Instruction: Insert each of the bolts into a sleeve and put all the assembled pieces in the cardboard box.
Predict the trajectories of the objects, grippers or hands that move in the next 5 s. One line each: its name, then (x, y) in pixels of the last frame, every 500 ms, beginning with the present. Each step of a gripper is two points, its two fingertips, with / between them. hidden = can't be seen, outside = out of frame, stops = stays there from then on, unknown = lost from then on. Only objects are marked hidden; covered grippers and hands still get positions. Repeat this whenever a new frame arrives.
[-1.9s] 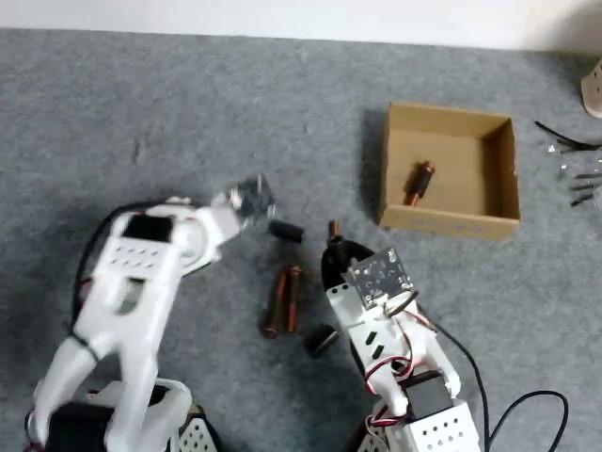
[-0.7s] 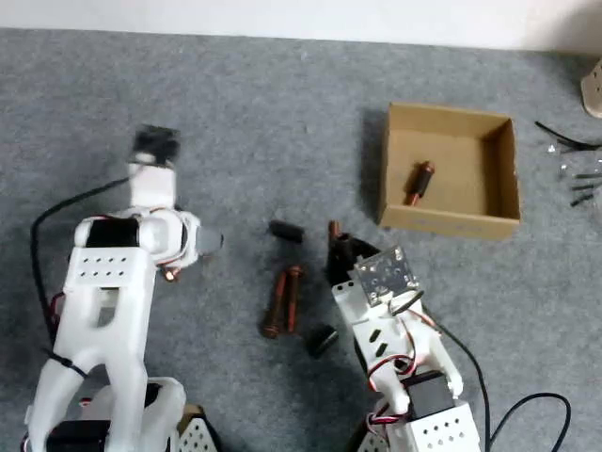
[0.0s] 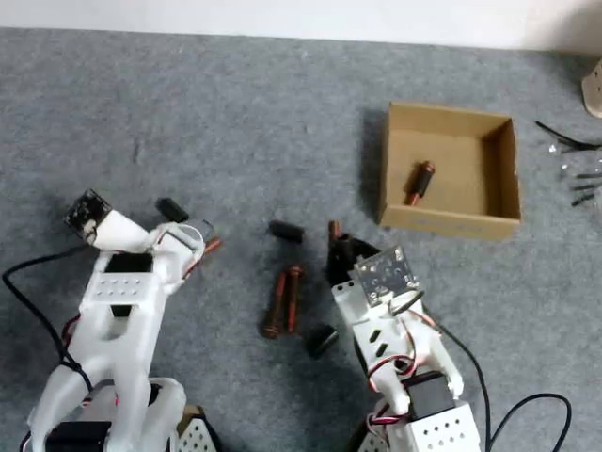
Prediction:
copper bolt: (195, 258) (195, 258) (194, 257) (190, 271) (184, 272) (187, 241) (196, 230) (205, 219) (234, 226) (258, 227) (270, 229)
black sleeve: (344, 250) (344, 250) (344, 250) (344, 250) (344, 250) (341, 251) (324, 260) (308, 269) (301, 274) (295, 278) (293, 279)
left gripper: (175, 261)/(210, 225) (177, 264)/(215, 229) (173, 272)/(203, 243) (172, 275)/(187, 259) (171, 268)/(181, 260) (175, 234)/(186, 226) (182, 222)/(195, 212) (189, 211)/(203, 199) (220, 216)/(234, 206) (244, 218)/(259, 208) (256, 219)/(271, 210)
right gripper: (333, 248)/(353, 239) (333, 248)/(353, 239) (333, 248)/(353, 239) (333, 248)/(353, 239) (333, 248)/(353, 239) (330, 250)/(349, 241) (313, 260)/(332, 250) (297, 270)/(315, 260) (290, 275)/(307, 264) (284, 279)/(301, 268) (283, 280)/(300, 269)

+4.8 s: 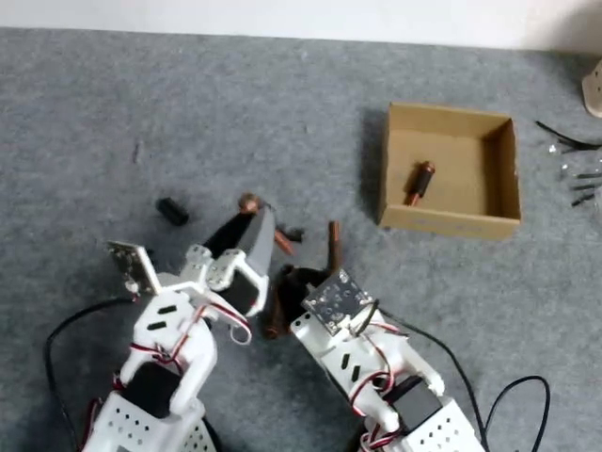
copper bolt: (267, 224) (274, 235) (282, 250) (292, 265) (299, 275) (325, 266) (371, 238) (404, 221) (414, 207) (423, 186) (442, 166)
black sleeve: (293, 280) (295, 279) (297, 278) (298, 279) hidden (325, 266) (370, 239) (404, 223) (414, 209) (412, 201) hidden
left gripper: (252, 215)/(268, 205) (261, 225)/(276, 217) (272, 240)/(287, 232) (283, 256)/(298, 249) (253, 244)/(280, 232) (189, 215)/(220, 200) (158, 217)/(166, 216) (149, 224)/(160, 225) (157, 226)/(171, 225) (160, 225)/(168, 226) (165, 223)/(172, 220)
right gripper: (282, 281)/(299, 269) (285, 279)/(302, 268) (287, 278)/(305, 267) (288, 279)/(306, 267) (291, 277)/(310, 265) (315, 260)/(336, 249) (360, 231)/(383, 225) (394, 214)/(419, 211) (403, 202)/(428, 200) (412, 186)/(434, 187) (431, 170)/(451, 176)

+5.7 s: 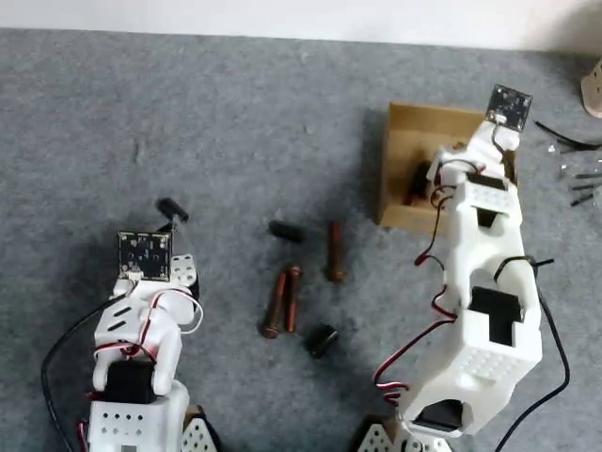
right gripper: (436, 169)/(456, 177) (434, 174)/(454, 179) (430, 175)/(555, 197) (430, 174)/(564, 196) (431, 172)/(572, 195) (418, 177)/(561, 207) (387, 192)/(519, 236) (356, 207)/(478, 266) (326, 235)/(408, 258) (296, 263)/(338, 251) (287, 255)/(318, 237)

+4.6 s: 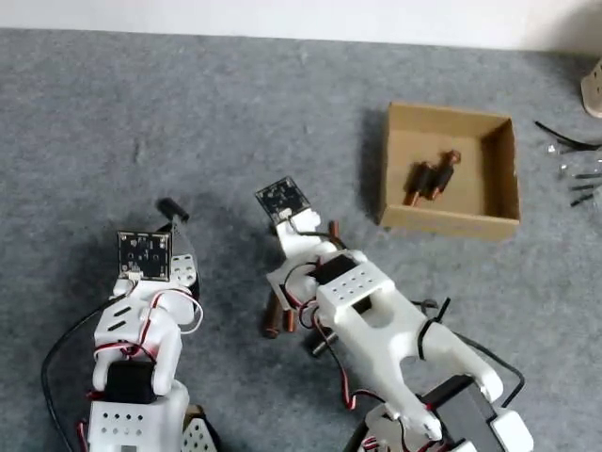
left gripper: (170, 222)/(177, 218) (170, 222)/(177, 218) (170, 222)/(177, 217) (168, 218)/(175, 212) (168, 218)/(175, 211) (149, 216)/(156, 214) (137, 216)/(144, 218) (134, 209)/(144, 209) (209, 240)/(224, 243) (253, 283)/(272, 286) (261, 296)/(282, 300)
right gripper: (290, 268)/(325, 250) (287, 252)/(317, 233) (283, 239)/(308, 221) (280, 237)/(298, 224) (292, 233)/(310, 221) (331, 247)/(349, 237) (360, 262)/(379, 255) (362, 256)/(381, 250) (361, 258)/(379, 251) (368, 252)/(387, 246) (370, 250)/(388, 245)

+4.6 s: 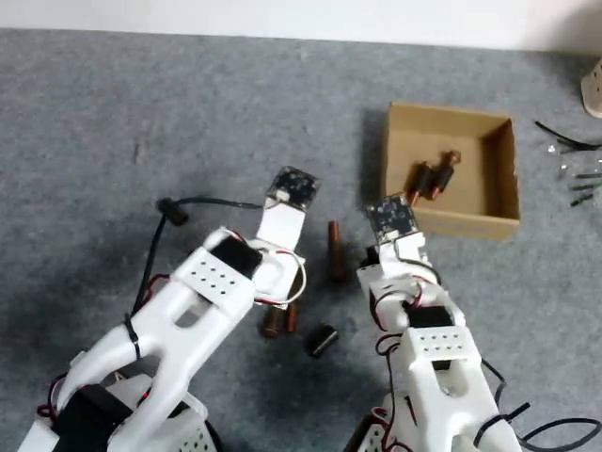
copper bolt: (275, 305) hidden hidden hidden (306, 307) (306, 307) (306, 307) hidden hidden (293, 304) (263, 295)
copper bolt: (293, 299) (293, 299) (294, 299) (298, 299) (318, 299) stops
left gripper: (261, 292)/(280, 296) (262, 297)/(283, 301) (263, 303)/(285, 307) (263, 306)/(286, 311) (261, 303)/(283, 306) (263, 299)/(289, 301) (283, 305)/(306, 309) (288, 310)/(310, 314) (287, 315)/(303, 318) (285, 312)/(298, 315) (255, 297)/(262, 303)

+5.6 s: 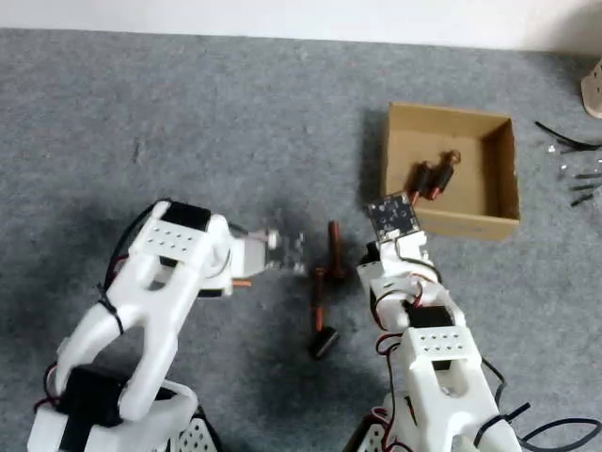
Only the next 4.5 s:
copper bolt: (217, 282) (220, 280) (215, 266) (211, 252) hidden hidden (225, 265) (223, 272) (222, 276) (225, 260)
left gripper: (209, 275)/(209, 286) (210, 273)/(209, 284) (209, 270)/(235, 273) (209, 267)/(261, 261) (210, 270)/(259, 252) (214, 273)/(259, 241) (209, 276)/(245, 247) (206, 279)/(228, 258) (207, 274)/(217, 264) (213, 254)/(224, 247)

